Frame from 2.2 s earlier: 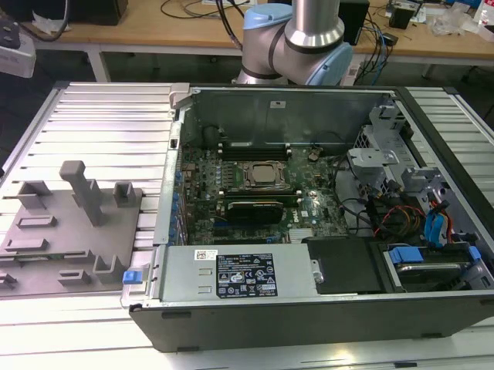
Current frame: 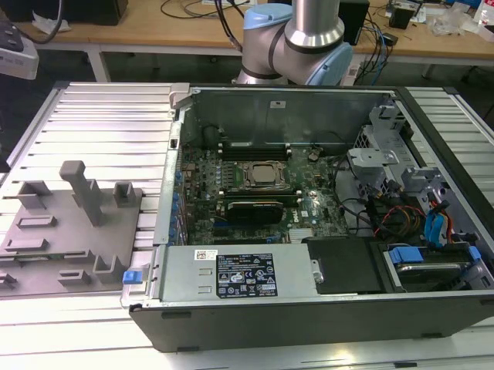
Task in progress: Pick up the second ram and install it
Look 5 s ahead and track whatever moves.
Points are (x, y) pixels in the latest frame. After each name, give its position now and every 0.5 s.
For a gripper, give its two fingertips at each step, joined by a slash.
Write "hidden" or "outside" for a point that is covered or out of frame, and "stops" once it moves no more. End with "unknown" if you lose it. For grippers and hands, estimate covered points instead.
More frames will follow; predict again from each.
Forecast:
gripper: outside (2, 179)/outside (4, 182)/outside (6, 184)/outside (7, 186)/outside (10, 189)/(1, 206) (11, 191)/(2, 208) (12, 193)/(4, 210) (14, 195)/(6, 212) (16, 198)/(8, 215) (18, 200)/(10, 217)

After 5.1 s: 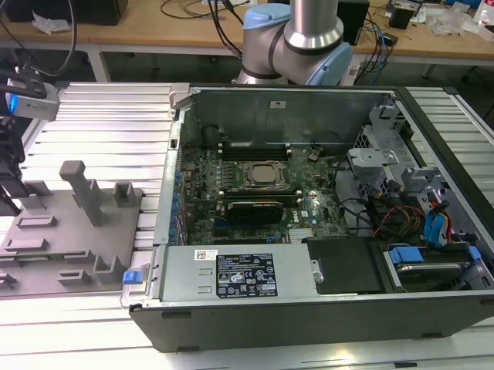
gripper: (18, 201)/(10, 217) (20, 203)/(12, 219) (21, 205)/(13, 221) (22, 206)/(15, 223) (24, 209)/(17, 225) (26, 211)/(18, 227) (28, 214)/(21, 230) (28, 220)/(21, 236) (30, 225)/(22, 242) (31, 227)/(24, 243) (32, 229)/(25, 245)

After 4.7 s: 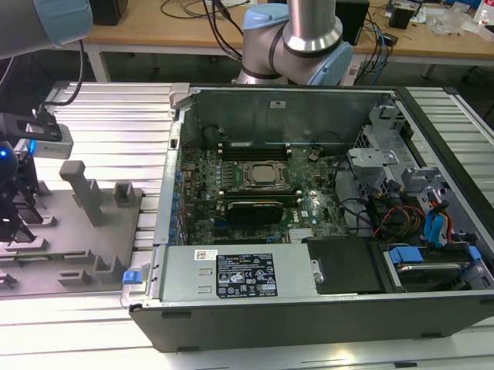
gripper: (31, 228)/(24, 244) (33, 230)/(26, 246) (35, 232)/(28, 248) (36, 235)/(30, 251) (37, 242)/(30, 258) (41, 247)/(34, 263) (42, 250)/(36, 266) (43, 255)/(37, 271) (43, 256)/(38, 272) (41, 263)/(40, 265) (41, 263)/(40, 265)

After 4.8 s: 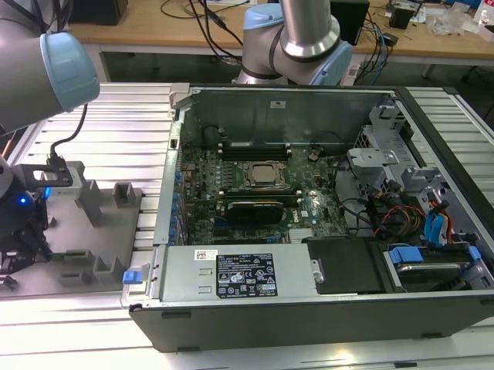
green RAM stick: (41, 257) (41, 257) (40, 257) (38, 254) (36, 251) (33, 248) (31, 244) (28, 241) (25, 237) (24, 233) (22, 230)
gripper: (41, 263)/(40, 265) (41, 263)/(40, 265) (41, 263)/(40, 265) (38, 260)/(37, 262) (34, 255)/(34, 257) (32, 253)/(32, 255) (30, 250)/(29, 252) (27, 246)/(26, 248) (24, 242)/(23, 244) (20, 237)/(19, 239) (18, 234)/(17, 236)

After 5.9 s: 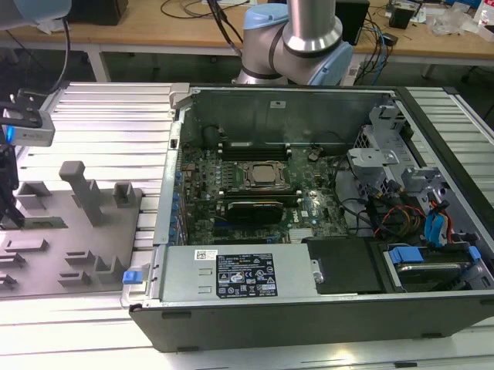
green RAM stick: (19, 224) (17, 219) (15, 215) (13, 210) (12, 206) (12, 201) (11, 197) (10, 193) (8, 181) (6, 168) (6, 163)
gripper: (13, 227)/(12, 229) (10, 223)/(9, 225) (6, 218)/(5, 221) (3, 215)/(2, 217) outside outside outside outside outside outside outside

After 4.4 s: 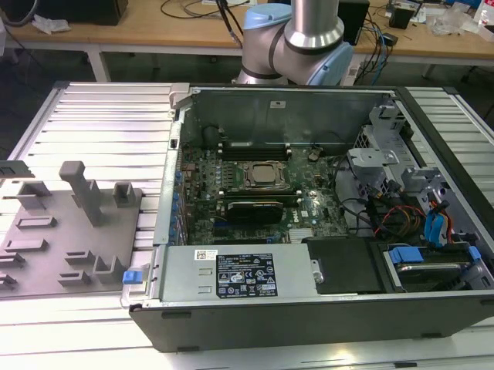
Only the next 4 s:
green RAM stick: (6, 170) (6, 164) (6, 158) (5, 153) (6, 144) (6, 128) (7, 125) (8, 124) (11, 124)
gripper: outside outside outside outside outside outside outside outside (9, 125)/(8, 127)

